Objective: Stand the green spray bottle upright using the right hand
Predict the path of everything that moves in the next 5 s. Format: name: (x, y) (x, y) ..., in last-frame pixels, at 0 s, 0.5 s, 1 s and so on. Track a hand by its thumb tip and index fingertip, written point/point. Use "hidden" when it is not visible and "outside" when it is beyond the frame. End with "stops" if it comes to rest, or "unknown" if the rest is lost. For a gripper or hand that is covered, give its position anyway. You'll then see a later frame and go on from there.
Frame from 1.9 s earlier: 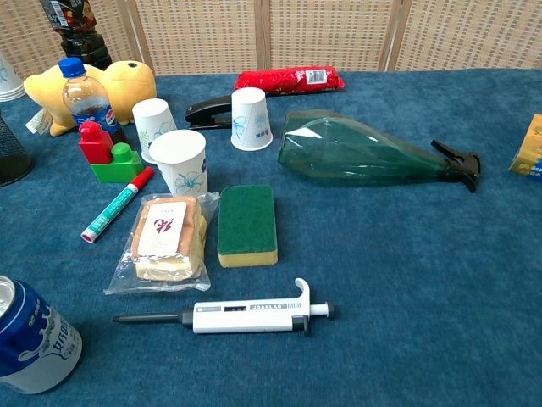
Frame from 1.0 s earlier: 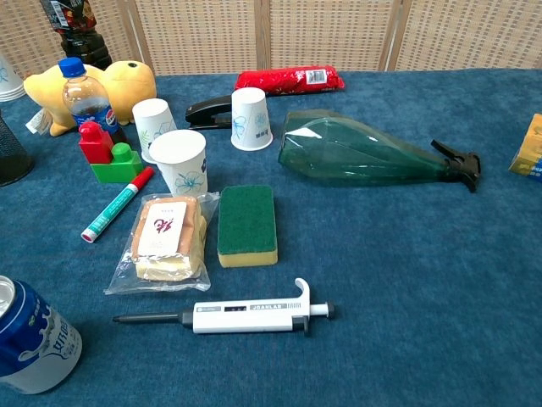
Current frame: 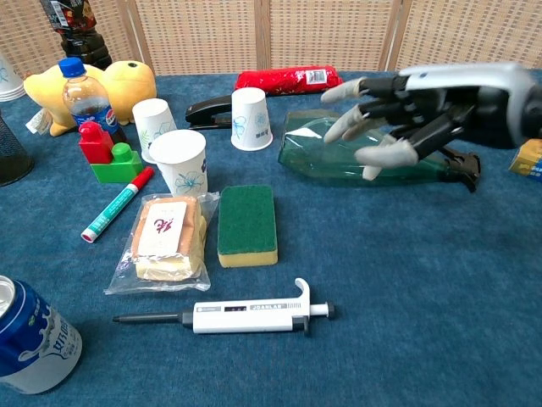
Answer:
green spray bottle: (364, 153) (364, 153) (395, 126) (426, 105) (432, 102) (430, 102) (429, 102) (429, 102) (377, 125) (368, 130) (367, 130)
five-fingered robot hand: (357, 156)/(324, 98) (307, 209)/(285, 155) (323, 154)/(314, 111) (367, 112)/(369, 75) (375, 85)/(372, 45) (477, 66)/(464, 14) (490, 100)/(477, 55) (472, 133)/(454, 94) (427, 164)/(401, 119) (418, 143)/(390, 94) (421, 114)/(394, 62)

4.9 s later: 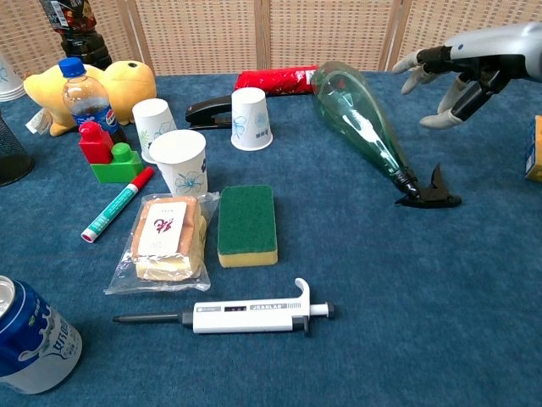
green spray bottle: (367, 130) (367, 130) (367, 130) (367, 130) (372, 130) (403, 124) (405, 124) (405, 124) (405, 124) (405, 124) (409, 131)
five-fingered robot hand: (422, 122)/(394, 71) (418, 93)/(395, 37) (361, 79)/(346, 23) (299, 89)/(291, 41) (311, 104)/(307, 60) (381, 96)/(381, 51) (386, 114)/(365, 70) (383, 133)/(343, 91) (374, 152)/(333, 118) (376, 162)/(334, 133) (367, 157)/(336, 130)

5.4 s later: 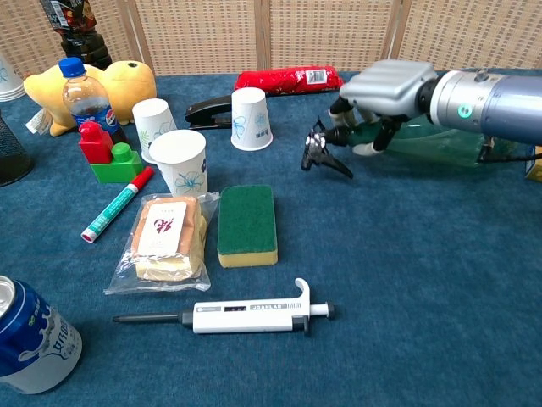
green spray bottle: (414, 139) (412, 88) (419, 62) (425, 45) (438, 65) (445, 77) (447, 83) (447, 83) (448, 82) (451, 82) (448, 86)
five-fingered robot hand: (355, 150)/(336, 123) (354, 46)/(352, 21) outside outside outside (457, 1)/(453, 0) (456, 3)/(454, 0) (455, 3)/(452, 0) (455, 4)/(448, 0) (460, 3)/(444, 1) (469, 0)/(442, 0)

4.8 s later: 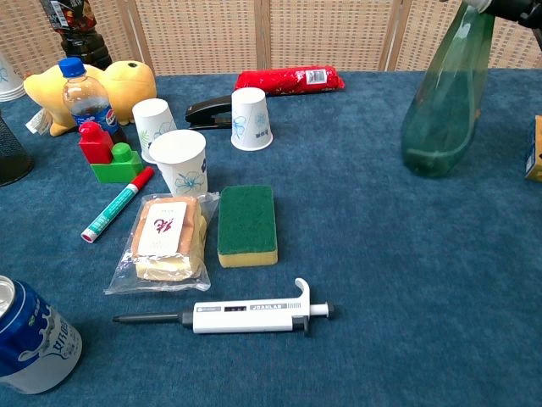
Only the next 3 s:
five-fingered robot hand: (466, 0)/(442, 0) (473, 0)/(443, 1) (476, 0)/(437, 1) (486, 0)/(440, 4) (489, 0)/(444, 13) (503, 3)/(493, 29) (534, 32)/(512, 19)

